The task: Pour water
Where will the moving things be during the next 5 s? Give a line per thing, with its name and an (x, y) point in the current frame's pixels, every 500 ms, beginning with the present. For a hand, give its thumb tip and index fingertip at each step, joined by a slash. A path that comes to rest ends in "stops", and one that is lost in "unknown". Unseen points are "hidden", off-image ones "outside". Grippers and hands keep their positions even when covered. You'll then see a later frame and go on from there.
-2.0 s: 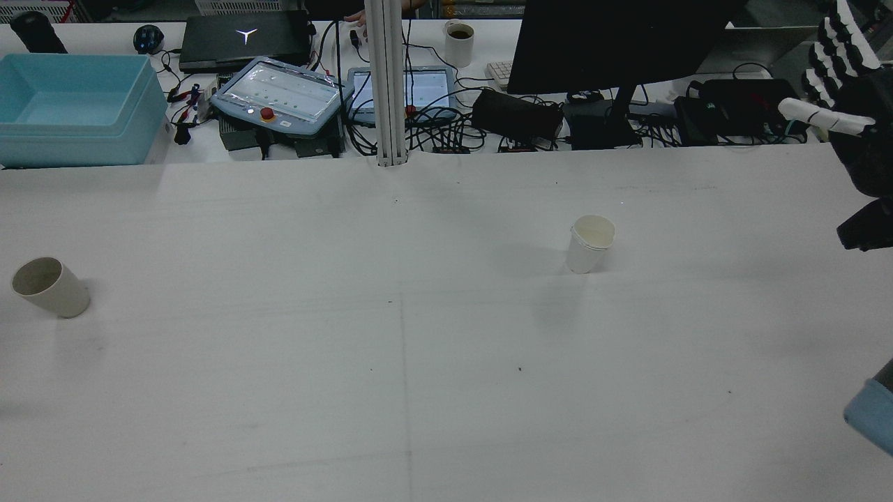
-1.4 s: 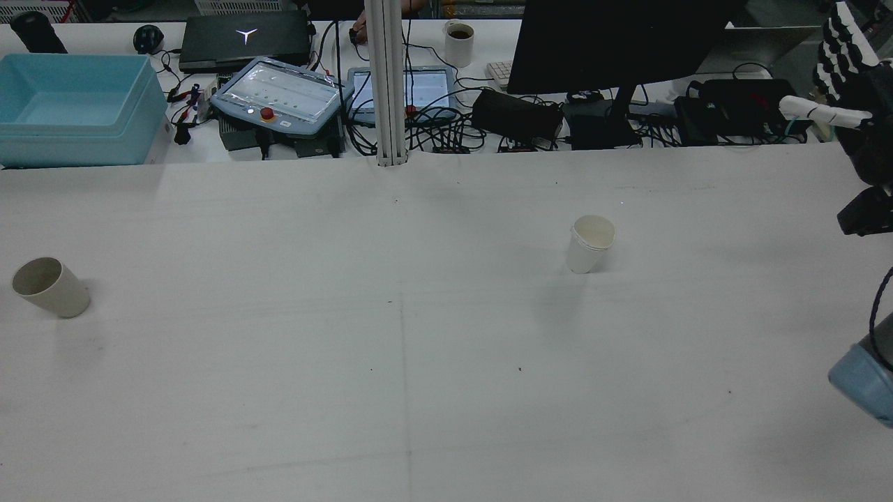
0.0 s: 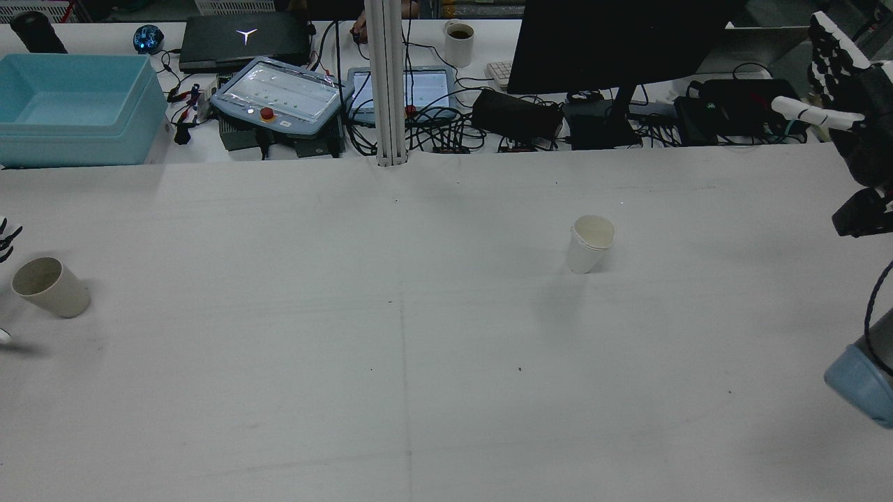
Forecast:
beige cup: (52, 287) (52, 287) (52, 287) (55, 284) (56, 284) (47, 290) (36, 292) (24, 286) (8, 282) hidden hidden
left robot hand: (10, 339)/(22, 227) (35, 337)/(42, 226) (51, 334)/(66, 228) (68, 328)/(85, 228) (77, 326)/(88, 231) (75, 319)/(76, 253) (70, 313)/(64, 275) (58, 309)/(54, 284) (28, 303)/(28, 279) (3, 300)/(5, 275) outside
right robot hand: (773, 103)/(816, 13) (772, 102)/(813, 11) (770, 101)/(812, 10) (770, 100)/(812, 10) (770, 100)/(812, 10) (771, 100)/(813, 11) (771, 101)/(812, 12) (769, 103)/(808, 14) (767, 99)/(804, 12) (714, 135)/(751, 50) (648, 205)/(673, 126)

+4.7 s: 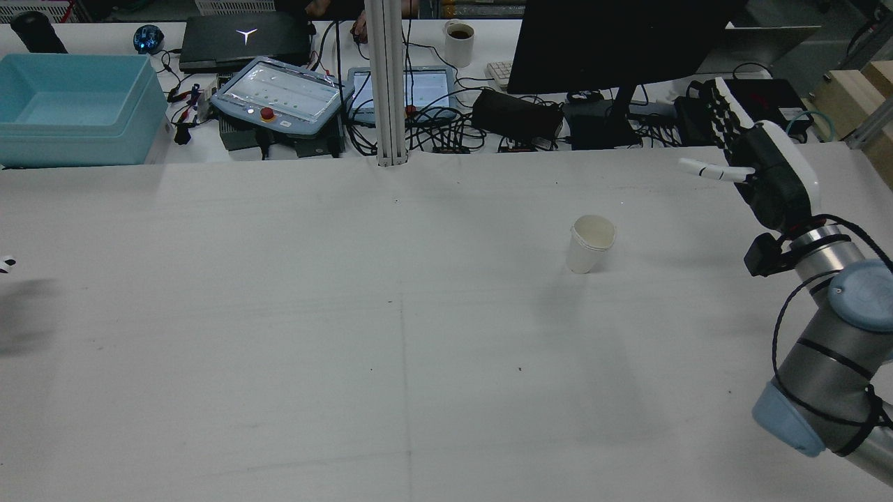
beige cup: hidden hidden hidden hidden hidden hidden hidden hidden hidden (46, 248) (151, 255)
white paper cup: (590, 244) (590, 244) (590, 244) (590, 244) (589, 242) (590, 242) (593, 247) (593, 241) (596, 196) (597, 156) (591, 142)
left robot hand: (0, 298)/(0, 273) outside outside outside outside outside outside outside (2, 299)/(2, 270) (71, 275)/(75, 246) (181, 282)/(188, 250)
right robot hand: (679, 163)/(717, 78) (631, 228)/(649, 152) (619, 242)/(633, 171) (606, 256)/(618, 190) (592, 253)/(604, 190) (575, 263)/(588, 199) (568, 267)/(578, 207) (563, 261)/(569, 204) (561, 217)/(561, 162) (557, 177)/(562, 119) (549, 161)/(556, 104)

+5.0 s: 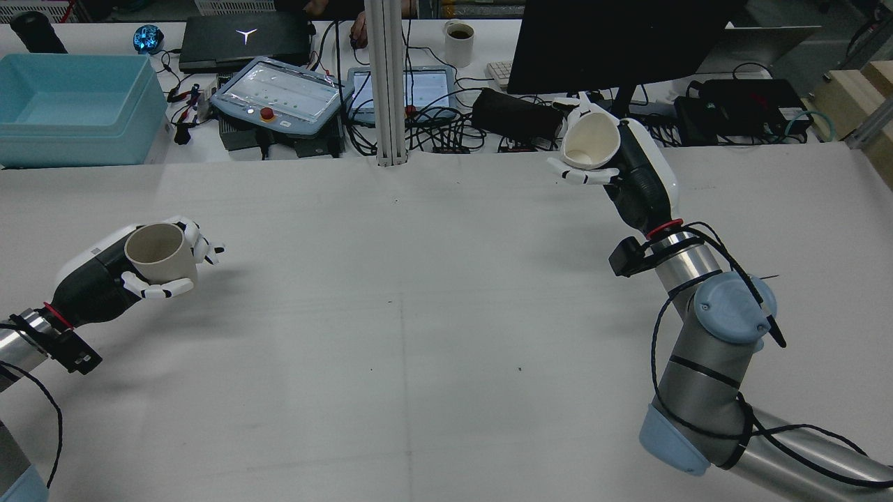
beige cup: (162, 255) (241, 257) (295, 263) (325, 268) (334, 269) (337, 269) (342, 275) (361, 287) (363, 286) (247, 269) (101, 249)
white paper cup: (590, 141) (562, 134) (528, 136) (484, 140) (453, 153) (439, 181) (429, 192) (434, 195) (443, 195) (508, 186) (587, 174)
left robot hand: (191, 283)/(198, 251) (268, 288)/(276, 255) (321, 295)/(330, 261) (349, 302)/(359, 267) (358, 304)/(368, 269) (360, 303)/(370, 268) (365, 309)/(377, 275) (382, 321)/(394, 287) (383, 321)/(396, 285) (272, 300)/(283, 266) (133, 275)/(141, 245)
right robot hand: (548, 160)/(555, 103) (519, 153)/(528, 95) (485, 156)/(495, 94) (444, 164)/(457, 90) (433, 185)/(424, 95) (440, 210)/(410, 120) (440, 218)/(399, 124) (446, 220)/(400, 115) (455, 224)/(406, 117) (502, 213)/(479, 126) (559, 198)/(571, 136)

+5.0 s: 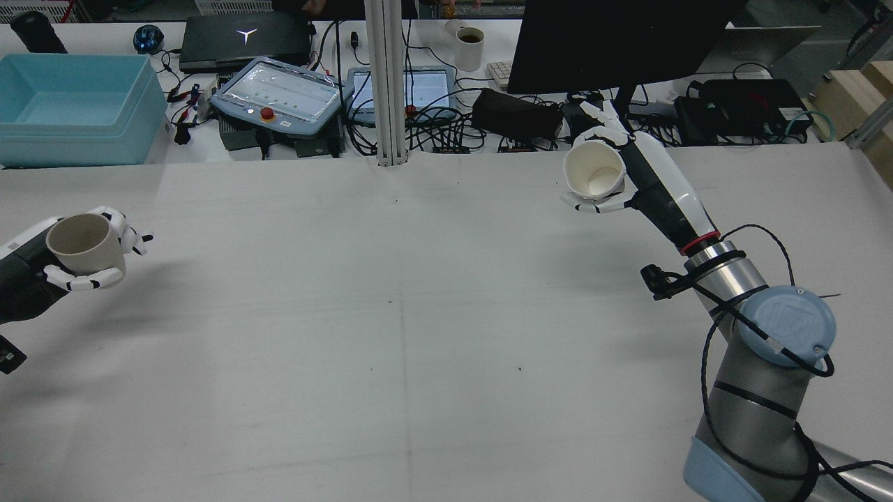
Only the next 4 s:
white paper cup: (594, 173) (642, 185) (636, 223) (616, 164) stops
left robot hand: (120, 273)/(128, 243) (6, 290)/(11, 259) outside outside outside outside outside outside outside
right robot hand: (564, 197)/(579, 137) (617, 201)/(623, 154) (646, 220)/(648, 177) (644, 219)/(648, 171) (640, 216)/(644, 166) (637, 218)/(642, 169) (633, 223)/(638, 174) stops

